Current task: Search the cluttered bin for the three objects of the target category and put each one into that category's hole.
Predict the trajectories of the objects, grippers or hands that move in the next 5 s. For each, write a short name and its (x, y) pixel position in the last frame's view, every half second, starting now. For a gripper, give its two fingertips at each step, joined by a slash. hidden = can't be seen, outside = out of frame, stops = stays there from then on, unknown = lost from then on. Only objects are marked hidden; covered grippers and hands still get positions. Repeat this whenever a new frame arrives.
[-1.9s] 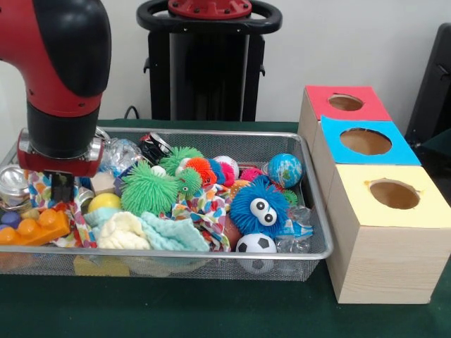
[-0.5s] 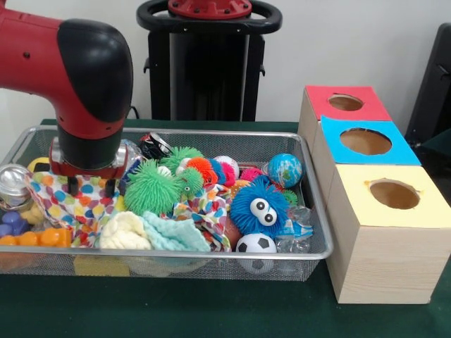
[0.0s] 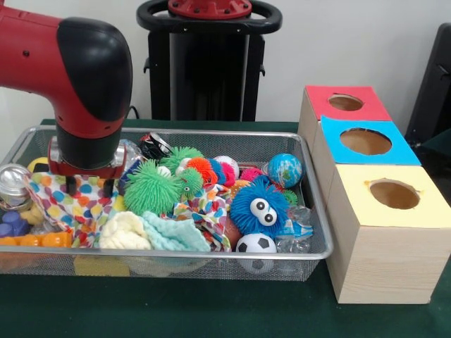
gripper: (100, 195)/(73, 194) (92, 196)/(73, 196) (82, 210)/(82, 210) (87, 213)/(87, 213) (103, 197)/(103, 197) (129, 169)/(129, 169) (135, 157)/(135, 157) (124, 181)/(124, 181) (121, 183)/(121, 183) (117, 182)/(117, 182) (93, 169)/(93, 169)

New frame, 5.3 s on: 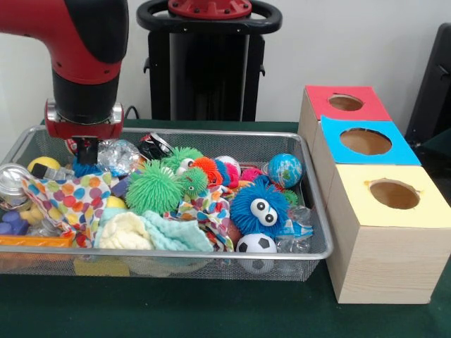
polka-dot cloth: (71, 205) (73, 208) (81, 211) (81, 213) (79, 222) (79, 227) (79, 227) (92, 209) (101, 161) (117, 145) (153, 172)
gripper: (85, 164)/(85, 164) (89, 190)/(89, 190) (112, 203)/(84, 205) (118, 207)/(90, 209) (115, 217)/(87, 219) (109, 223)/(87, 225) (98, 224)/(98, 224) (104, 214)/(104, 214) (111, 127)/(111, 127) (131, 143)/(131, 143) (179, 185)/(179, 185)

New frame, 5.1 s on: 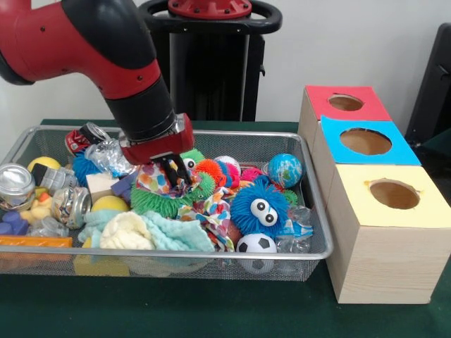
polka-dot cloth: (163, 180) (162, 183) (161, 182) (133, 178) (109, 200) (106, 200) (105, 201) (100, 204) (87, 204) stops
gripper: (182, 187)/(182, 187) (195, 185)/(176, 191) (198, 183)/(174, 191) (170, 168)/(143, 174) (125, 149)/(95, 152) (114, 149)/(84, 151) (123, 168)/(95, 171) (127, 175)/(102, 180) (112, 168)/(87, 174) (79, 152)/(54, 159) (52, 150)/(25, 156)

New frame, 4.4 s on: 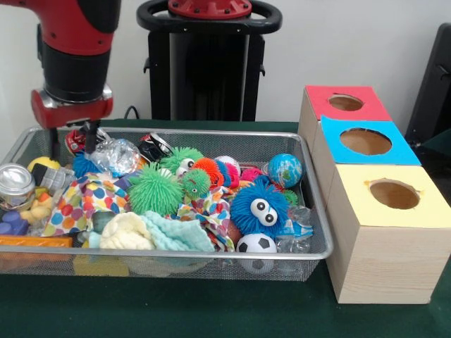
gripper: (87, 155)/(62, 162) (54, 150)/(28, 156) (49, 153)/(23, 160) (56, 170)/(30, 177) (65, 174)/(39, 181) (62, 176)/(36, 184) (51, 187)/(25, 195) (61, 199)/(36, 208) (59, 205)/(33, 214) (62, 210)/(36, 219) (61, 202)/(36, 211)

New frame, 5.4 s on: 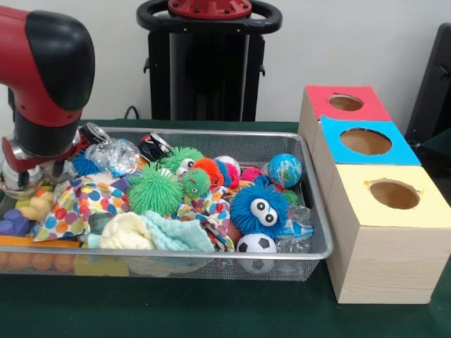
clear bottle with black cap: (58, 170) (60, 168) (57, 166) (57, 166) (58, 166) (58, 166) (58, 166) (58, 166) (59, 165) (66, 162) (72, 163)
gripper: (52, 181)/(28, 190) (43, 183)/(17, 191) (22, 221)/outside (39, 229)/(10, 237) (54, 230)/(26, 238) (48, 225)/(19, 233) (37, 205)/(7, 212) (48, 193)/(20, 201) (56, 191)/(30, 199) (58, 179)/(33, 187) (57, 177)/(32, 184)

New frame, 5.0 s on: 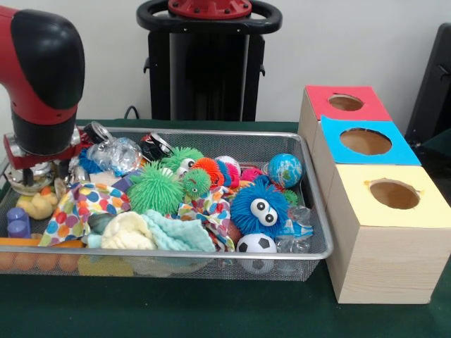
clear bottle with black cap: (72, 163) (66, 161) (66, 160) (67, 161) (66, 161) stops
gripper: (56, 178)/(31, 185) (39, 194)/(12, 200) (26, 200)/outside (44, 201)/(17, 207) (40, 203)/(13, 209) (40, 203)/(13, 209) (33, 210)/(33, 210) (37, 213)/(37, 213) (36, 211)/(36, 211) (40, 189)/(40, 189) (31, 163)/(31, 163)

